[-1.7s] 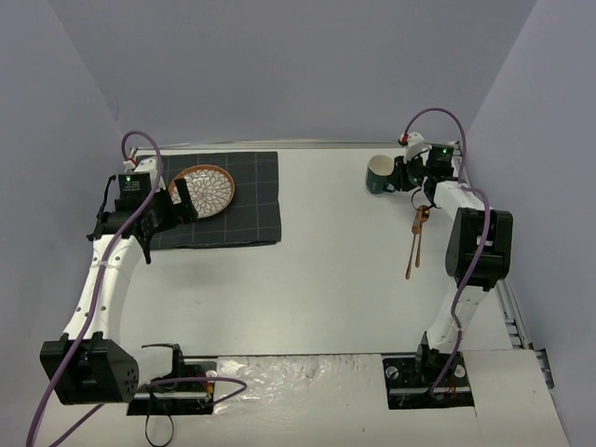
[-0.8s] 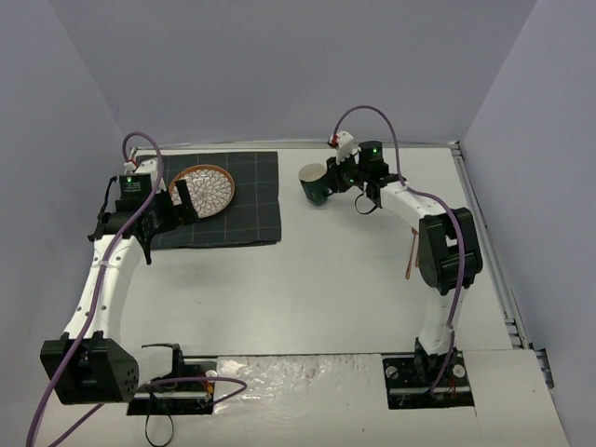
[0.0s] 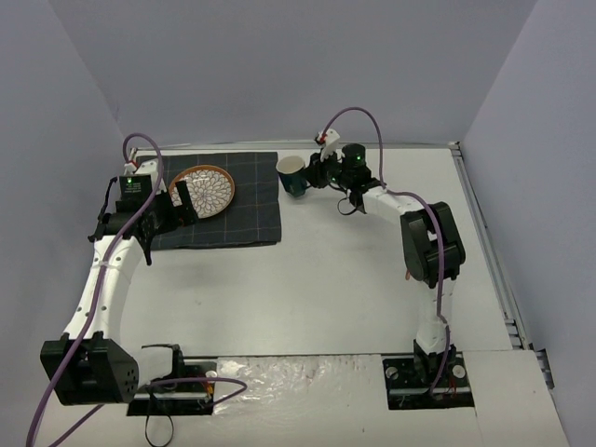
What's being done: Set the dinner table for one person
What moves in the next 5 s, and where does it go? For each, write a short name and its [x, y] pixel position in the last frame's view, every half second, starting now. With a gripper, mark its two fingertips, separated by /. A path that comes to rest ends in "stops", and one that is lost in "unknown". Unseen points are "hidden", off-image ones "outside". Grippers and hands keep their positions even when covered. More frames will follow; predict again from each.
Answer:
dark green mug: [292, 176] [296, 183] [298, 185] [299, 185] [298, 184] [297, 183] [293, 178] [281, 156] [274, 151] [266, 147] [262, 155]
robot's right gripper: [302, 173]/[305, 170] [306, 186]/[309, 184] [309, 196]/[315, 191] [309, 189]/[315, 184] [308, 192]/[314, 187] [308, 190]/[313, 186] [304, 188]/[307, 186] [291, 163]/[294, 160] [284, 169]/[287, 166] [275, 156]/[278, 153] [268, 165]/[271, 162]

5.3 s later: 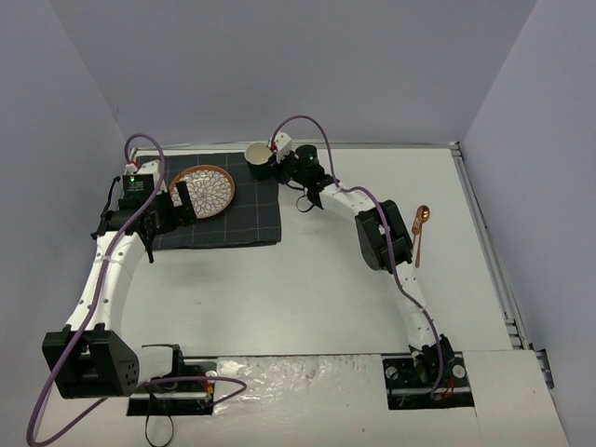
copper spoon: [421, 234] [421, 234] [421, 234] [421, 234] [421, 234] [421, 234] [421, 234] [424, 233] [425, 232] [428, 231] [405, 206]
robot's right gripper: [269, 167]/[272, 164] [270, 167]/[273, 164] [266, 165]/[279, 152] [298, 169]/[325, 155] [396, 206]/[425, 214] [420, 239]/[434, 245] [418, 241]/[430, 245] [424, 234]/[430, 237] [424, 227]/[430, 229] [428, 230]/[429, 230] [411, 196]/[412, 196]

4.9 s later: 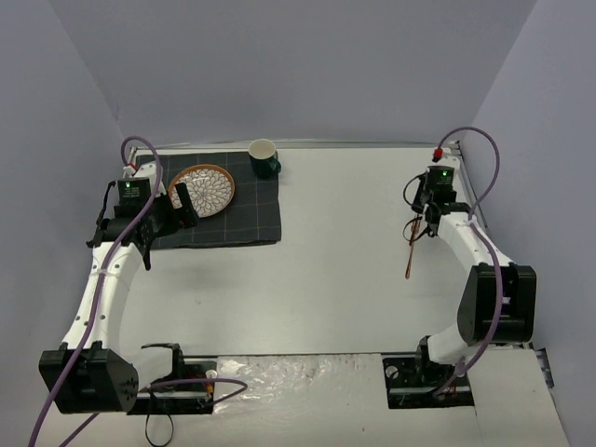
copper spoon: [418, 210] [322, 187] [264, 194] [257, 203] [255, 207] stops
robot's left gripper: [163, 227]/[197, 217] [162, 231]/[196, 221] [153, 235]/[189, 225] [152, 236]/[188, 225] [153, 235]/[188, 225] [153, 235]/[189, 225] [154, 235]/[190, 225] [156, 236]/[191, 225] stops
robot's right gripper: [420, 203]/[422, 203] [322, 182]/[324, 182] [262, 188]/[263, 188] [255, 199]/[256, 199] [252, 203]/[253, 203] [254, 206]/[256, 206] [250, 203]/[263, 204] [301, 188]/[322, 189] [421, 209]/[437, 216] [414, 219]/[428, 224] [412, 216]/[423, 219]

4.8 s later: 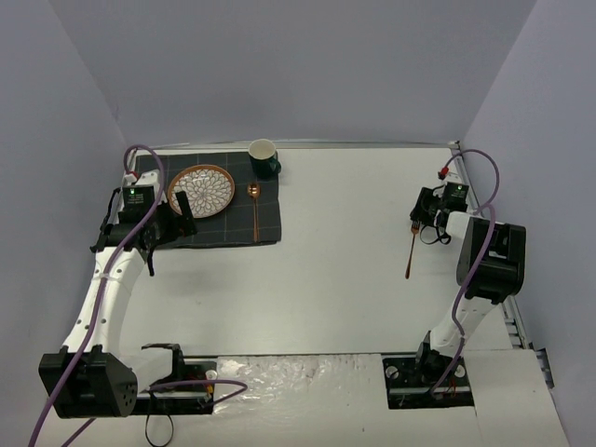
copper fork: [413, 245] [413, 245] [408, 247] [392, 249] [350, 252] [319, 263] [308, 266] [307, 266] [308, 266] [308, 266] [263, 251]
robot's left gripper: [159, 236]/[194, 226] [160, 236]/[194, 226] [160, 236]/[194, 226] [177, 235]/[212, 229] [250, 237]/[284, 246] [269, 255]/[300, 267] [275, 255]/[306, 266] [290, 257]/[316, 267] [303, 261]/[318, 268] [312, 265]/[314, 265] [278, 234]/[280, 235]
robot's right gripper: [412, 215]/[425, 219] [411, 217]/[420, 219] [412, 219]/[417, 220] [398, 221]/[403, 223] [356, 221]/[361, 223] [323, 238]/[328, 240] [319, 232]/[337, 237] [386, 210]/[417, 224] [396, 215]/[428, 230] [396, 221]/[429, 235] [395, 220]/[429, 233]

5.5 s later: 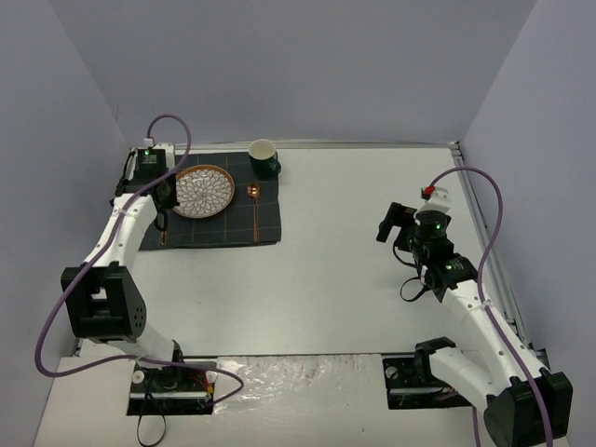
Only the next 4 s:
copper fork: [165, 212] [153, 214] stops
robot's left gripper: [165, 202]/[168, 202] [153, 211]/[155, 211] [156, 212]/[158, 212] [154, 214]/[157, 214] [142, 212]/[161, 211] [84, 178]/[122, 166] [114, 244]/[158, 235] [111, 273]/[156, 263] [108, 275]/[155, 265]
robot's right gripper: [381, 225]/[414, 232] [369, 232]/[402, 235] [367, 234]/[401, 237] [367, 235]/[401, 237] [366, 234]/[400, 237] [377, 220]/[412, 223] [399, 216]/[438, 220] [423, 225]/[466, 227] [424, 230]/[467, 233]

